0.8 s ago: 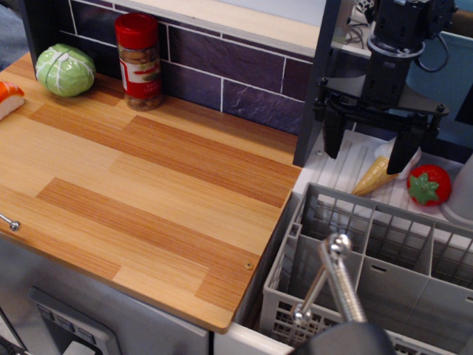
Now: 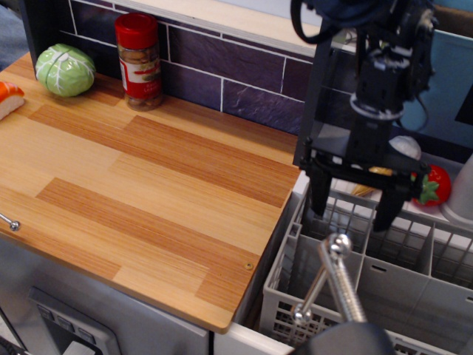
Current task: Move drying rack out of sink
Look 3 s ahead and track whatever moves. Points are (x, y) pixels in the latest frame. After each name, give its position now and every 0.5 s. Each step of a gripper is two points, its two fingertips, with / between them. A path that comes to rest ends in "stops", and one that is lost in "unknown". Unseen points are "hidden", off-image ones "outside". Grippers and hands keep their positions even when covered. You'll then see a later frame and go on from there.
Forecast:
gray plastic drying rack: (402, 302) (401, 302) (399, 302) (400, 290) (392, 235) (362, 197) (346, 189)
black robot gripper: (318, 214)/(379, 231) (331, 227)/(375, 238) (344, 239)/(370, 246) (354, 233)/(367, 237) (338, 166)/(353, 169) (304, 120)/(321, 124) (290, 109)/(307, 113)

